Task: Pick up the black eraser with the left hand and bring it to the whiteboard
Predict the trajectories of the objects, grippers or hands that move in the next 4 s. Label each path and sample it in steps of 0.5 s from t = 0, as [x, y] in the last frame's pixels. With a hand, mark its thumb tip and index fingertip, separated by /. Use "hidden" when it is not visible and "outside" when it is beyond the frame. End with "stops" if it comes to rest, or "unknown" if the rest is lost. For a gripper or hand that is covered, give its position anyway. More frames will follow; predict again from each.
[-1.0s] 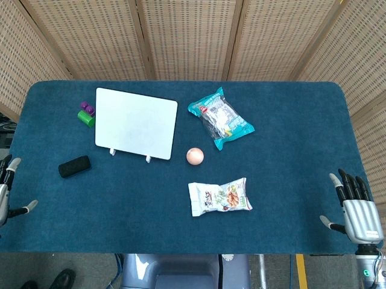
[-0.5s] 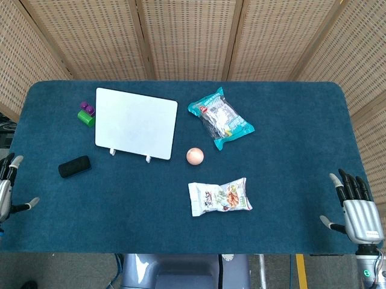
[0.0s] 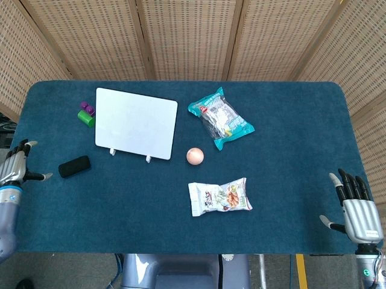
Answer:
black eraser: [75, 167] [75, 167] [75, 167] [76, 168] [75, 160] [89, 129] [110, 117] [117, 120] [120, 120]
left robot hand: [51, 175]/[36, 143] [76, 171]/[68, 149] [80, 175]/[73, 157] [82, 175]/[75, 160] [81, 168]/[75, 151] [94, 138]/[87, 119] [114, 126]/[109, 108] [121, 128]/[116, 110] [123, 129]/[113, 93]

